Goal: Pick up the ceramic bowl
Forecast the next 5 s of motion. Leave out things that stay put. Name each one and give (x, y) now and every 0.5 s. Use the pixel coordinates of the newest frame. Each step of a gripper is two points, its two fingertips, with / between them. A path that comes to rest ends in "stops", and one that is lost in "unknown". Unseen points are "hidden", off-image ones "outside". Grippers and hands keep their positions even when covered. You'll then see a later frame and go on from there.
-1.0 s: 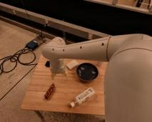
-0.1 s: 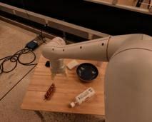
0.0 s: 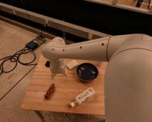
robot's right gripper: (53, 80)/(68, 79) (53, 80)/(68, 79) (53, 80)/(68, 79) (56, 79)/(70, 78) (64, 77)/(77, 75) (68, 75)/(79, 74) (71, 74)/(82, 73) (72, 75)/(83, 73) (75, 75)/(81, 74) (78, 75)/(79, 75) (78, 73)/(79, 73)

